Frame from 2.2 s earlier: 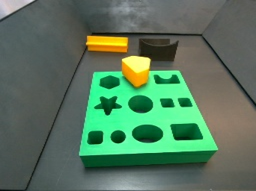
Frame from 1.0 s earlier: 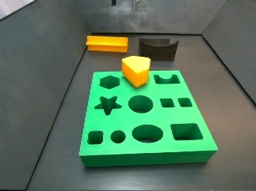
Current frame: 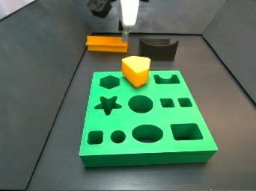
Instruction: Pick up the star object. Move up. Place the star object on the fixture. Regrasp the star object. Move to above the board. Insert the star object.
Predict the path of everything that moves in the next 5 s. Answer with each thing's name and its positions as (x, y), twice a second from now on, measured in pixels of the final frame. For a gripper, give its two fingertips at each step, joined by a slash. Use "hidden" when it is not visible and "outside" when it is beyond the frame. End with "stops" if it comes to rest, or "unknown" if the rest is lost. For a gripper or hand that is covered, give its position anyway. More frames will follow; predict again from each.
orange star-shaped peg: (107, 44) (107, 44) (108, 43) (107, 39) (106, 33) (105, 21) (104, 6) (111, 3) (118, 1) (130, 0) (149, 1)
gripper: (126, 42)/(122, 33) (122, 51)/(123, 45) (123, 49)/(124, 45) (122, 48)/(122, 44) (122, 39)/(122, 35) (122, 28)/(123, 24) (122, 10)/(123, 7) outside outside outside outside

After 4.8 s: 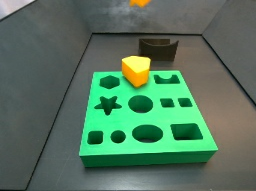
orange star-shaped peg: (142, 0) (160, 3) (165, 0) (165, 0) (163, 12) (162, 23) (160, 35) stops
gripper: outside (167, 1)/(155, 3) (167, 2)/(155, 3) (165, 7)/(154, 7) (163, 29)/(152, 29) (162, 46)/(152, 46) (167, 48)/(148, 47) (172, 35)/(149, 35) (175, 19)/(150, 19) (185, 2)/(156, 0) outside

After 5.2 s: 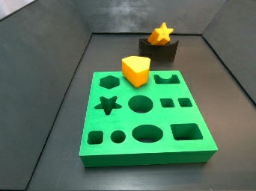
orange star-shaped peg: (160, 35) (160, 35) (160, 35) (160, 35) (160, 35) (160, 35) (160, 35) (160, 35) (162, 21) (165, 8) (166, 0)
gripper: outside outside outside outside outside outside (180, 17)/(152, 17) (175, 38)/(150, 38) (171, 25)/(160, 26) outside outside

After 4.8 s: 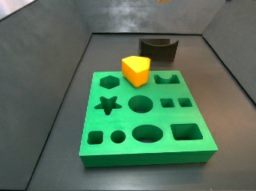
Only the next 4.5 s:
orange star-shaped peg: (166, 0) hidden (143, 0) (132, 0) (122, 0) (118, 18) (114, 40) (108, 56) (102, 72) (110, 83)
gripper: outside outside outside outside outside outside (127, 25)/(107, 20) (112, 52)/(94, 46) (108, 64)/(89, 57) (116, 71)/(98, 65)

